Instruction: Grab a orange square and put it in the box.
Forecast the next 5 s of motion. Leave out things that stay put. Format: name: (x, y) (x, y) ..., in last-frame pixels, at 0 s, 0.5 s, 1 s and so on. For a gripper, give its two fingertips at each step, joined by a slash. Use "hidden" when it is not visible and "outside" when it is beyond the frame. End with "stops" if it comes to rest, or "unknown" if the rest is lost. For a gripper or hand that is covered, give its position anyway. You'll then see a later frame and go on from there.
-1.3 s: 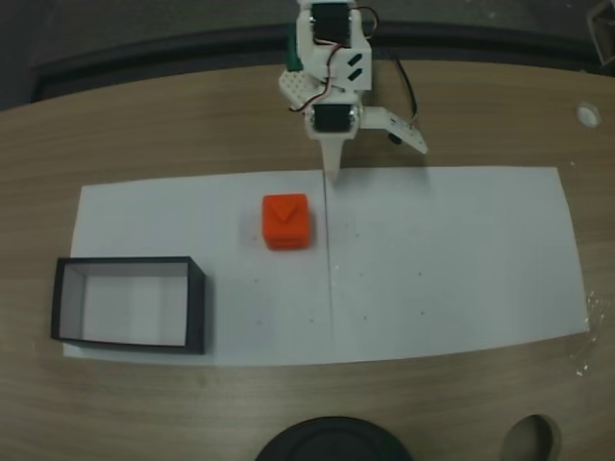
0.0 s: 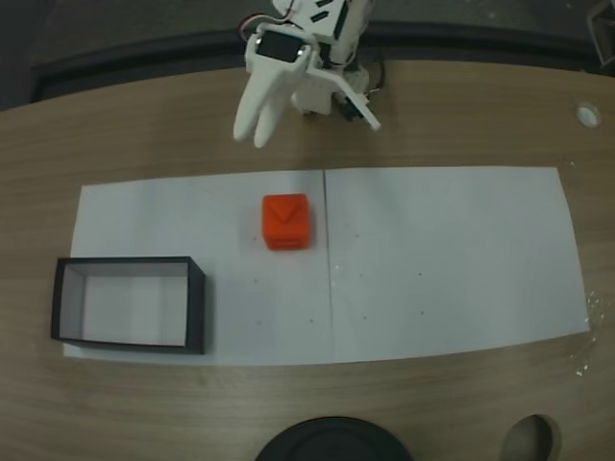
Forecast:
orange cube: (286, 222) (286, 222) (286, 222) (286, 222) (288, 216) (273, 213) (167, 230) (120, 272) (135, 296) (136, 297) (141, 298)
gripper: (240, 142)/(259, 157) (257, 207)/(278, 160) (277, 230)/(290, 176) (286, 232)/(296, 179) (285, 238)/(292, 200) (279, 238)/(286, 208) (131, 237)/(155, 217) (88, 292)/(112, 270) (112, 313)/(133, 289) (106, 307)/(142, 271) (84, 219)/(95, 217)

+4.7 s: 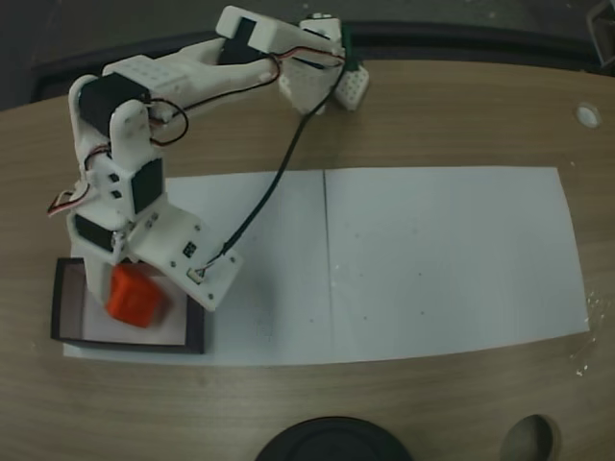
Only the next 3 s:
orange cube: (135, 297) (145, 298) (151, 299) stops
gripper: (94, 299)/(124, 273) (288, 115)/(291, 119) (392, 14)/(391, 14) outside outside (329, 166)/(329, 166) (328, 199)/(328, 199)

